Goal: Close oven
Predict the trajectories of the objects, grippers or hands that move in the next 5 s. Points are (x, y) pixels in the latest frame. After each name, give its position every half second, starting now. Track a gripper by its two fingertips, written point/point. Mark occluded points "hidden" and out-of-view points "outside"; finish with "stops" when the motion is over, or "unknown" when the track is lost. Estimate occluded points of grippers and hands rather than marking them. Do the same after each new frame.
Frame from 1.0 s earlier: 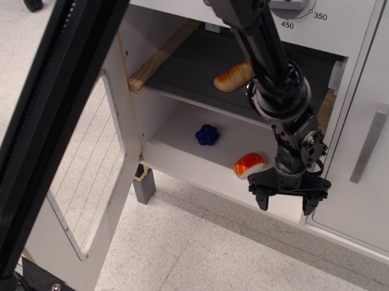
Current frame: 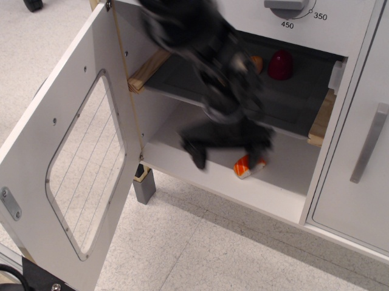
white oven door with window: (75, 167) (75, 167) (75, 167) (75, 167) (75, 167) (99, 170) (148, 159) (188, 143) (210, 129) (211, 128) (213, 126)
black robot gripper: (201, 169)/(253, 169) (145, 134)/(200, 139) (80, 114)/(137, 116) (43, 104)/(98, 106) (21, 96)/(73, 99) (60, 115)/(122, 121) (130, 120)/(185, 108) (193, 116)/(243, 92) (244, 120)/(298, 87) (245, 115)/(300, 90) (215, 166)/(267, 152)

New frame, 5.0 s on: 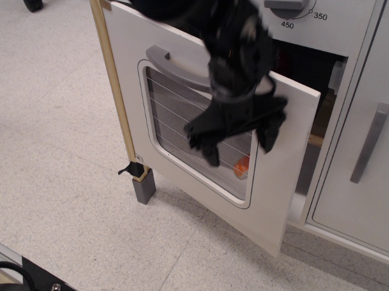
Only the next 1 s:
white oven door with window: (213, 126) (219, 115) (223, 109)
black robot gripper: (215, 166)/(267, 152) (231, 156)/(277, 140) (249, 145)/(290, 128)

